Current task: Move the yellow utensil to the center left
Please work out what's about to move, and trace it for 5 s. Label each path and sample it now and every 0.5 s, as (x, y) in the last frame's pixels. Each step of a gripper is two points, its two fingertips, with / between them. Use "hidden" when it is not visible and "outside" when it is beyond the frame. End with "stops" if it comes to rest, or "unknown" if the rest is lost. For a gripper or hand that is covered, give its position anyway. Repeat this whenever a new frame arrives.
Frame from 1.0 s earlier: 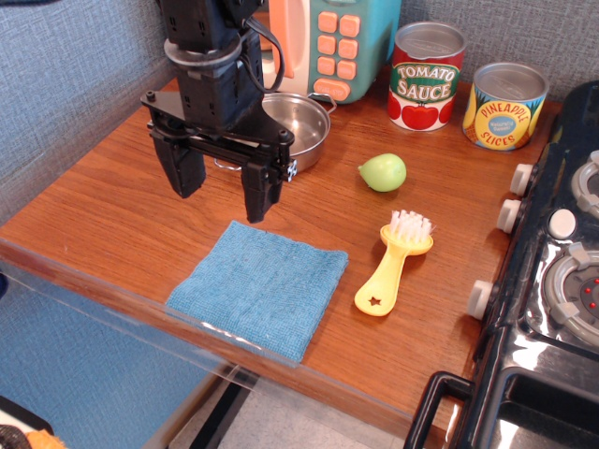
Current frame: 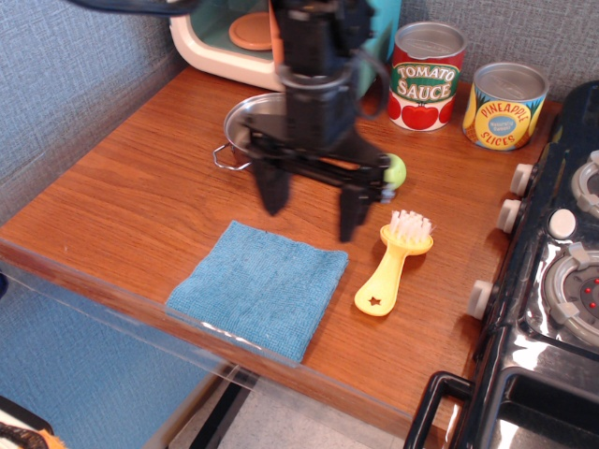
yellow brush with white bristles: (393, 262) (393, 262) (393, 262) (393, 262) (393, 262) (399, 253) (408, 239) (303, 147) (168, 119) (126, 131) (124, 162)
black robot gripper: (274, 212)/(345, 239) (344, 228)/(417, 249) (366, 248)/(436, 271) (362, 260)/(432, 287) (360, 266)/(430, 294) (377, 266)/(423, 284) (390, 254)/(424, 268) (284, 165)/(317, 176) (147, 129)/(174, 141) (105, 143)/(131, 154) (106, 174)/(131, 185)

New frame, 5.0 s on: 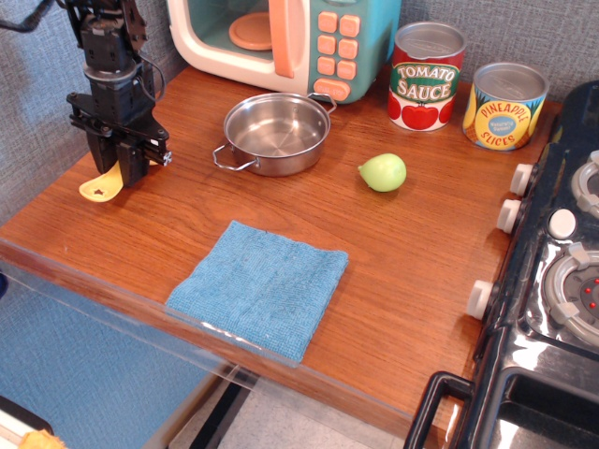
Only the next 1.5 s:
yellow brush with white bristles: (124, 162) (136, 164) (143, 165) (143, 165)
black robot gripper: (106, 174)/(131, 185) (109, 172)/(147, 186) (109, 144)/(158, 161) (128, 140)/(183, 163)

